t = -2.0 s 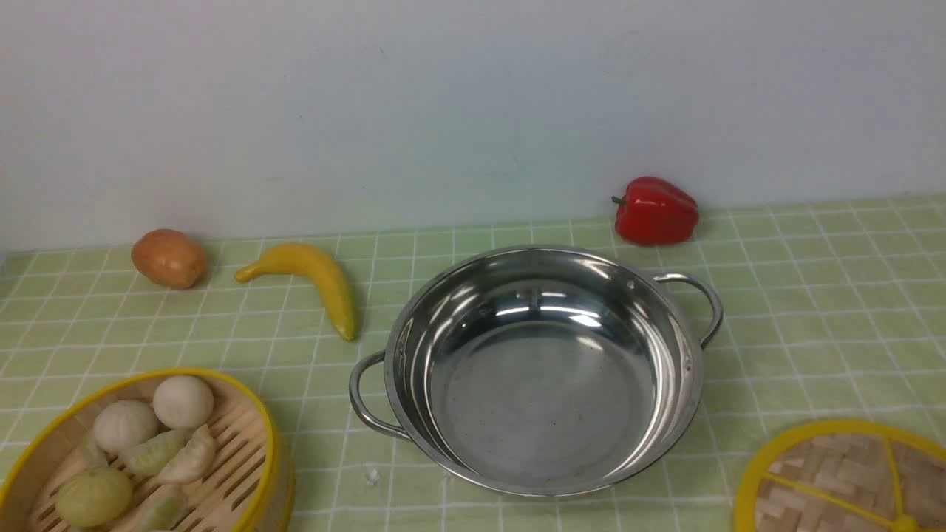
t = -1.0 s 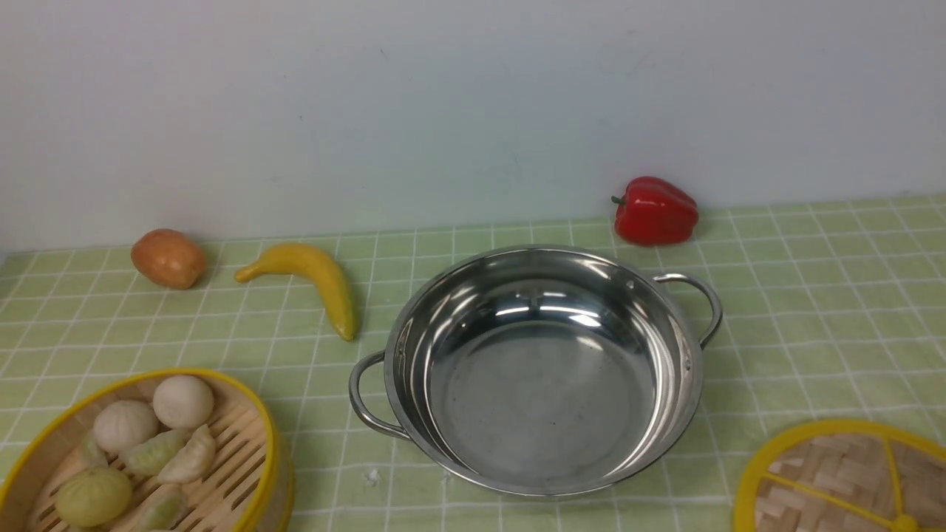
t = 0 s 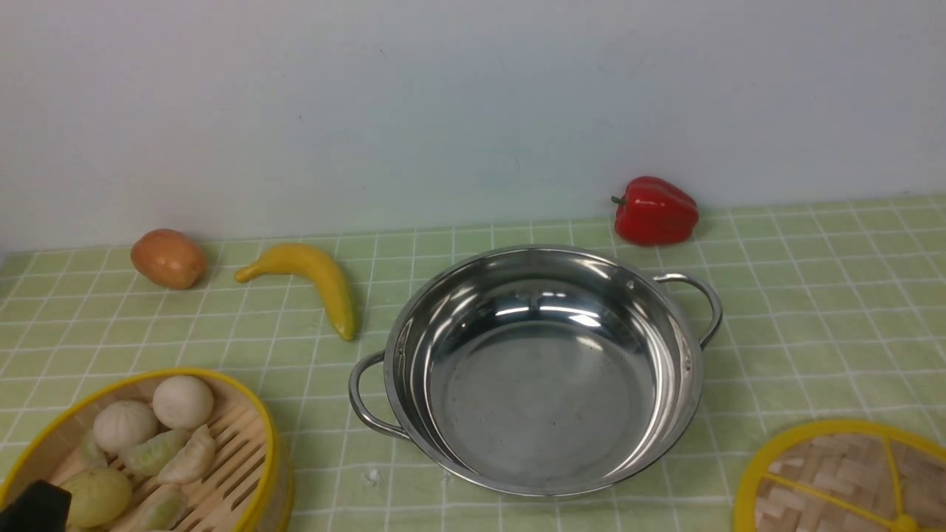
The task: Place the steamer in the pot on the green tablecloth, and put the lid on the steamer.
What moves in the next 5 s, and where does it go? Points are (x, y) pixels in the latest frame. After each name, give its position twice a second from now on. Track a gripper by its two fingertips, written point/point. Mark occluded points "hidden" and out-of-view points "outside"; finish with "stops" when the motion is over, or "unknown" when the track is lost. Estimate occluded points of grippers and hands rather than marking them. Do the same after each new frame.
bamboo steamer with dumplings: (142, 476) (142, 476) (142, 476) (142, 476) (142, 476) (142, 476) (142, 476) (200, 401) (273, 307) (418, 256) (510, 316)
robot's left gripper: (28, 508)/(51, 491) (85, 464)/(124, 463) (109, 485)/(151, 510) (194, 515)/outside (216, 511)/outside outside outside (228, 512)/(232, 515) (226, 374)/(231, 378) (460, 349)/(461, 356) (532, 408)/(533, 415)

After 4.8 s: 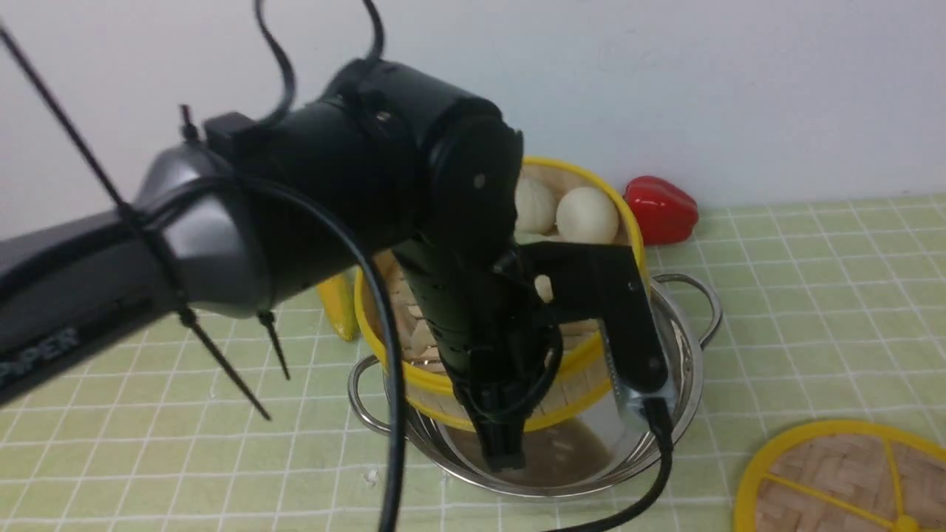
bamboo steamer with dumplings: (500, 294) (525, 349) (541, 368) stops
robot's left gripper: (513, 397)/(514, 404) (539, 441)/(539, 447) (555, 437)/(558, 457) (552, 377)/(568, 453) (480, 65)/(485, 70) outside (410, 12)/(417, 17) (9, 161)/(26, 163) outside/(12, 492) outside outside

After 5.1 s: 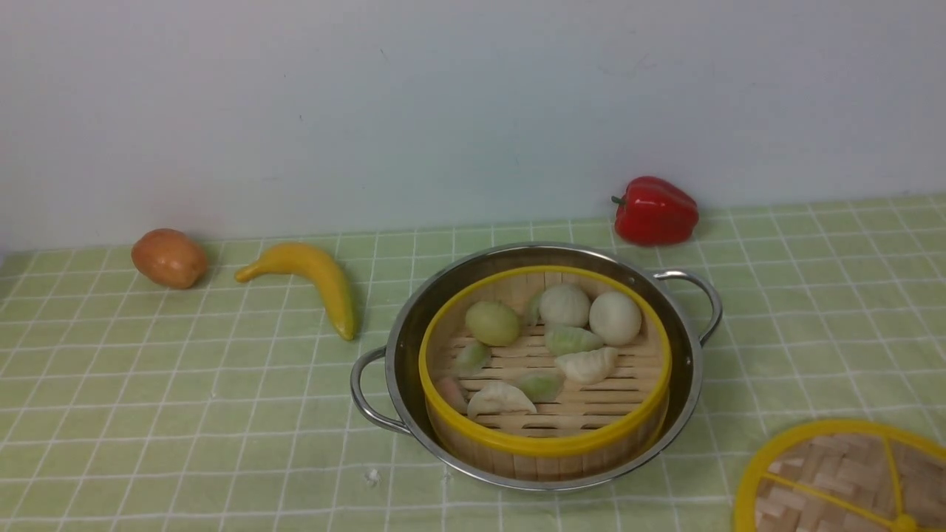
yellow-rimmed woven lid: (884, 520) (884, 520) (884, 520) (884, 520) (884, 520) (884, 520) (884, 520) (892, 502) (900, 484) (908, 465) (674, 332)
robot's right gripper: outside outside outside outside outside (906, 520)/(939, 514) (899, 524)/(931, 518) outside outside (939, 464)/outside (692, 273)/(707, 264)

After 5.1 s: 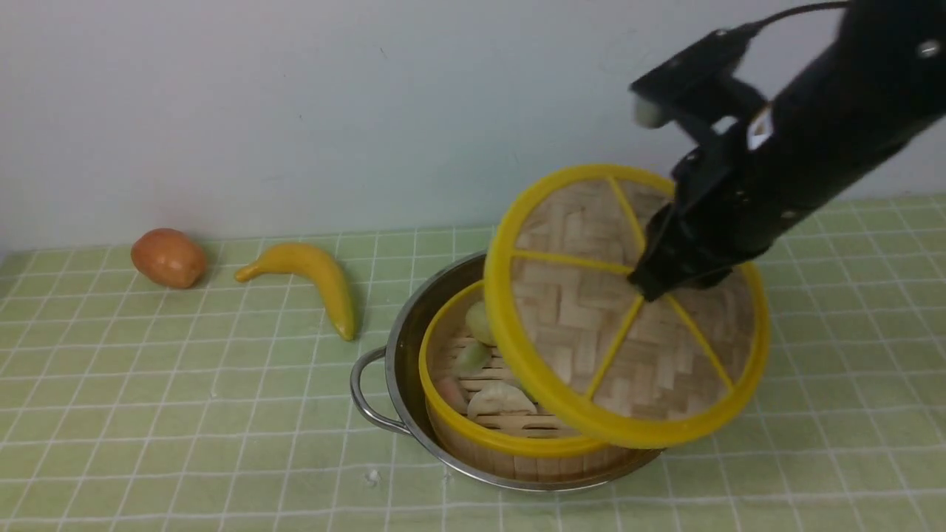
yellow-rimmed woven lid: (627, 306) (553, 328) (550, 342) (546, 351) stops
robot's right gripper: (652, 281)/(666, 271) (560, 296)/(571, 286) (549, 301)/(560, 290) (538, 316)/(549, 306) (534, 311)/(569, 277) (605, 86)/(665, 51) outside outside outside outside outside

